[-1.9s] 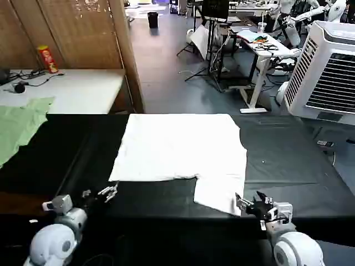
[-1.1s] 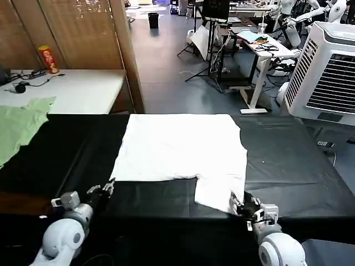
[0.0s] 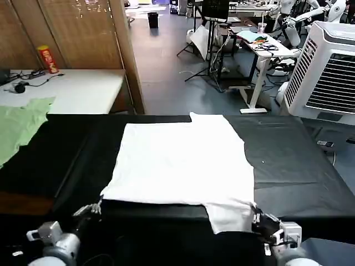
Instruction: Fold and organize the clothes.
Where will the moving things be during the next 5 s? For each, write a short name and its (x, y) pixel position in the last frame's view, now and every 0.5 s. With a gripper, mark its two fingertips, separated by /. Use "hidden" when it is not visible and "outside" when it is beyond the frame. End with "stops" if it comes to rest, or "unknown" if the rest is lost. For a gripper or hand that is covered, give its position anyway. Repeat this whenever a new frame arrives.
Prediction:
white T-shirt with printed logo: (189, 166) (186, 158) (184, 150) (184, 149) (184, 149) (184, 149) (185, 154) (185, 165) (184, 173) stops
left gripper: (103, 197)/(100, 199) (106, 180)/(104, 182) (110, 163)/(108, 165) (114, 161)/(109, 163) (119, 163)/(102, 168) (119, 170)/(106, 174) (113, 179)/(108, 182) (106, 195)/(103, 197) (105, 200)/(92, 203) (112, 182)/(88, 183) (123, 156)/(104, 157)
right gripper: (251, 206)/(255, 207) (244, 180)/(248, 182) (237, 155)/(241, 157) (231, 151)/(237, 152) (233, 165)/(248, 164) (239, 174)/(250, 173) (247, 179)/(252, 181) (250, 195)/(254, 196) (247, 197)/(260, 197) (239, 173)/(260, 170) (226, 145)/(242, 143)

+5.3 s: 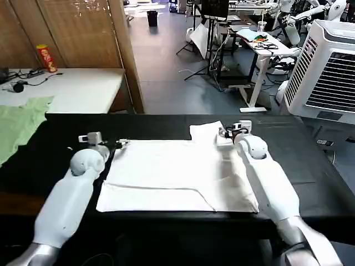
white T-shirt with printed logo: (184, 173) (184, 173) (184, 173) (182, 176) (180, 182) (178, 188) (178, 189) (178, 189) (178, 187) stops
left gripper: (129, 141)/(114, 141) (126, 142)/(117, 142) (121, 141)/(119, 142) (116, 146)/(113, 148) (110, 161)/(107, 164) (105, 182)/(102, 185) (113, 175)/(95, 178) (121, 169)/(98, 174) (116, 170)/(106, 174) (113, 172)/(106, 176) (115, 174)/(101, 179)
right gripper: (219, 129)/(231, 127) (219, 134)/(224, 130) (223, 134)/(226, 131) (233, 140)/(236, 139) (238, 156)/(241, 156) (238, 175)/(241, 175) (236, 168)/(251, 167) (233, 161)/(251, 160) (236, 160)/(244, 161) (238, 161)/(245, 161) (237, 160)/(251, 160)

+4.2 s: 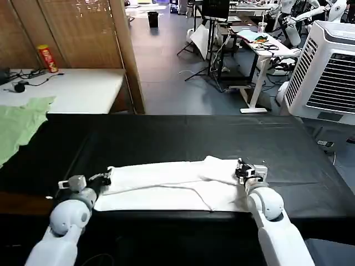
white T-shirt with printed logo: (177, 186) (178, 186) (178, 185) (179, 185) (174, 183) (129, 179) (145, 180) (153, 181) (156, 182) stops
left gripper: (112, 171)/(109, 173) (114, 173)/(104, 177) (116, 175)/(98, 181) (115, 177)/(100, 183) (104, 178)/(101, 181) (61, 168)/(58, 171) (119, 166)/(114, 165) (158, 168)/(152, 167) (182, 170)/(173, 170) (191, 173)/(177, 172) (162, 164)/(142, 162)
right gripper: (239, 161)/(242, 162) (238, 161)/(248, 161) (237, 160)/(253, 160) (237, 158)/(257, 158) (237, 156)/(258, 156) (237, 156)/(258, 156) (240, 160)/(262, 161) (240, 162)/(262, 163) (238, 163)/(260, 164) (225, 164)/(246, 162) (199, 170)/(218, 161)

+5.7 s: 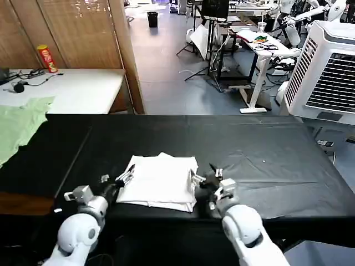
white T-shirt with printed logo: (159, 182) (159, 182) (154, 181) (106, 170) (89, 161) (120, 169) (138, 176) (139, 175) (143, 174) (155, 170) (164, 167)
left gripper: (135, 165)/(114, 170) (131, 171)/(125, 175) (124, 172)/(120, 175) (77, 156)/(74, 159) (86, 150)/(82, 152) (144, 158)/(133, 156) (164, 163)/(146, 158) (156, 166)/(133, 159) (147, 167)/(123, 163) (137, 175)/(110, 174) (129, 182)/(99, 182)
right gripper: (191, 170)/(210, 163) (197, 157)/(218, 152) (202, 156)/(222, 152) (213, 162)/(234, 157) (214, 168)/(235, 163) (202, 174)/(222, 170) (183, 175)/(202, 172) (171, 171)/(184, 170) (181, 168)/(186, 169) (198, 170)/(212, 167) (211, 172)/(233, 165)

